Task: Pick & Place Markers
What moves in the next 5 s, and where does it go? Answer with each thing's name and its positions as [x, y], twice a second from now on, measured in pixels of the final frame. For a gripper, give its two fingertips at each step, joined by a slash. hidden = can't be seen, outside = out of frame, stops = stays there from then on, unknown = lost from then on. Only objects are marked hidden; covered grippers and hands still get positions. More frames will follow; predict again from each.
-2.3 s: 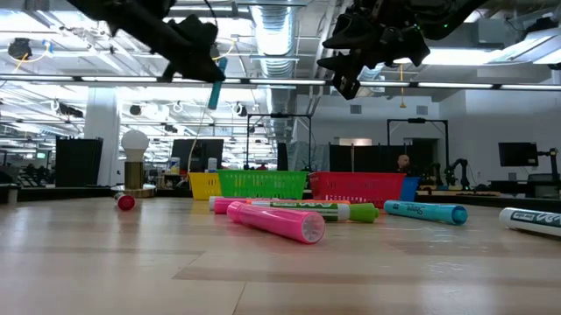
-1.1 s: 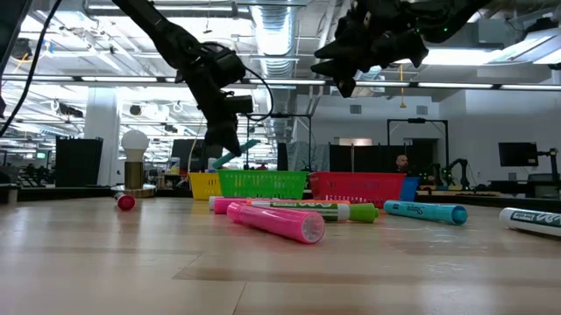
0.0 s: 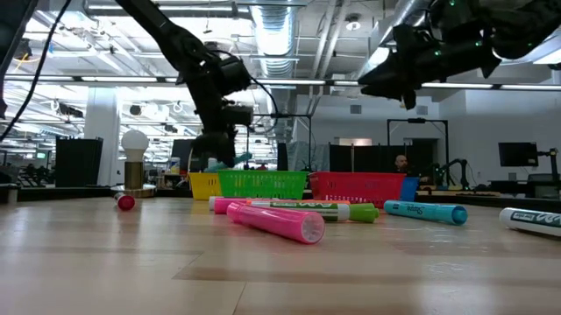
pink highlighter: [258, 207] [258, 207] [258, 207] [258, 207] [258, 207] [258, 207] [258, 207] [258, 207] [258, 207] [258, 207] [273, 142]
robot's left gripper: [233, 163]/[231, 166] [225, 181]/[223, 183] [227, 179]/[223, 184] [238, 124]/[237, 129] [266, 65]/[262, 59] [277, 125]/[273, 119] [267, 178]/[264, 176] [261, 194]/[259, 195] [253, 202]/[250, 204] [251, 212]/[248, 214] [257, 150]/[256, 149]
robot's right gripper: [358, 83]/[360, 90] [358, 83]/[360, 90] [358, 81]/[360, 88] [358, 73]/[360, 80] [361, 68]/[363, 75] [362, 61]/[361, 69] [363, 59]/[361, 67] stops

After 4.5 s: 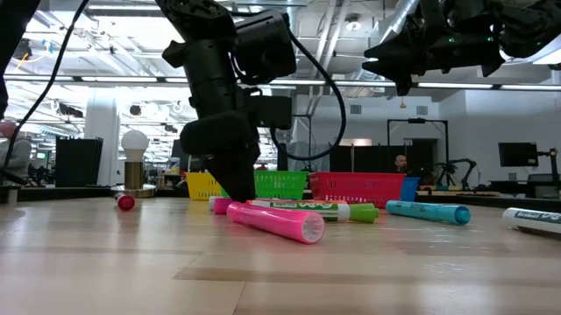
pink highlighter: [258, 207] [273, 142] [241, 32] [233, 99] [229, 149] hidden hidden hidden hidden hidden hidden
robot's left gripper: [251, 212]/[248, 214] [257, 150]/[256, 149] [235, 41]/[236, 40] [224, 98]/[223, 100] [219, 154]/[217, 156] [224, 173]/[222, 175] [221, 176]/[220, 177] [223, 175]/[221, 178] [242, 112]/[242, 111] [272, 51]/[272, 39] [282, 125]/[283, 116]

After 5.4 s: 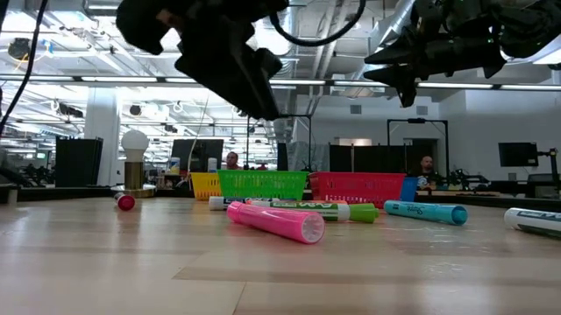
pink highlighter: [277, 221] [277, 221] [277, 221] [281, 221] [286, 203] [292, 158] [298, 114] [287, 84] [266, 63] [252, 96] [238, 129]
robot's left gripper: [275, 122]/[261, 118] [269, 163]/[251, 163] [273, 185]/[252, 188] [265, 217]/[241, 222] [263, 219]/[244, 223] [254, 236]/[241, 238] [253, 200]/[243, 201] [284, 31]/[283, 29] [257, 68]/[258, 69] [241, 119]/[241, 121] [224, 145]/[224, 146]

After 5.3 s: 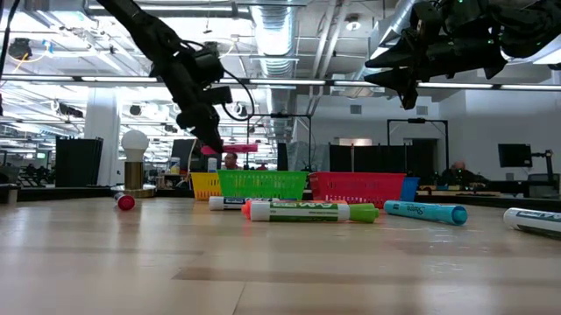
orange highlighter: [295, 209] [295, 209] [295, 209] [295, 209] [295, 209] [295, 209] [295, 209] [295, 209] [290, 182] [277, 113] [263, 44]
robot's left gripper: [222, 152]/[221, 152] [219, 179]/[218, 180] [221, 181]/[220, 183] [249, 103]/[248, 99] [281, 73]/[280, 64] [335, 116]/[341, 107] [317, 172]/[325, 165] [304, 184]/[312, 179] [294, 213]/[302, 213] [295, 222]/[297, 223] [304, 86]/[307, 84]
robot's right gripper: [365, 67]/[364, 77] [365, 67]/[364, 77] [365, 67]/[364, 77] [365, 67]/[364, 77] [365, 67]/[364, 77] [366, 71]/[365, 81] [368, 79]/[368, 90] stops

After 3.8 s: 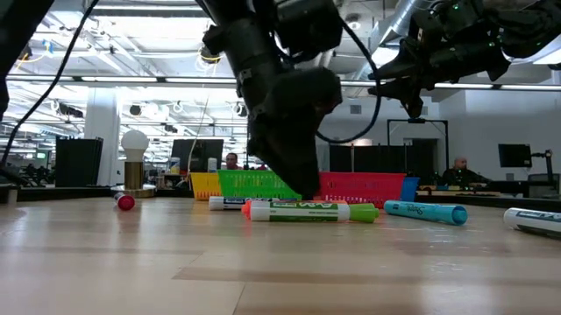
orange highlighter: [295, 209] [282, 140] [269, 71] [255, 3] [247, 53] [240, 103] [234, 147] [232, 166] [230, 169] hidden hidden
robot's left gripper: [302, 195]/[310, 192] [293, 223]/[298, 224] [300, 171]/[303, 171] [264, 4]/[267, 2] [249, 35]/[251, 36] [244, 109]/[244, 111] [236, 149]/[236, 149] [232, 170]/[232, 171] [232, 174]/[232, 174] [227, 181]/[227, 181] [228, 180]/[228, 180]

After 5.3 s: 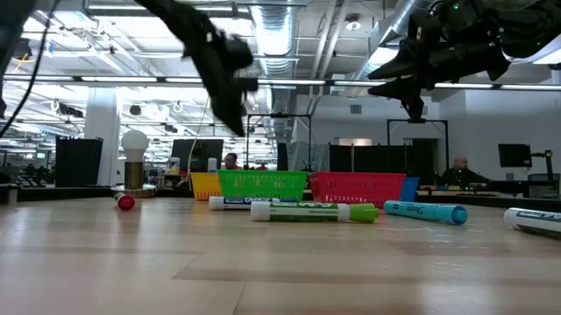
teal highlighter: [425, 212] [425, 212] [425, 212] [425, 212] [425, 212] [425, 211] [424, 211] [375, 160] [301, 64] [268, 16] [265, 11]
robot's left gripper: [240, 140]/[242, 139] [272, 58]/[274, 48] [259, 81]/[264, 72] [222, 90]/[226, 81] [208, 93]/[211, 86] [210, 87]/[212, 80] [211, 85]/[213, 79] [211, 84]/[214, 77] [226, 44]/[225, 29] [237, 8]/outside [255, 6]/outside
robot's right gripper: [368, 79]/[368, 90] [380, 48]/[375, 63] [402, 17]/[393, 35] [432, 79]/[433, 95] [417, 141]/[427, 152] [408, 186]/[420, 188] [420, 219]/[429, 219] [393, 193]/[396, 193] [286, 48]/[287, 52] [264, 19]/[265, 24] [263, 16]/[264, 20]

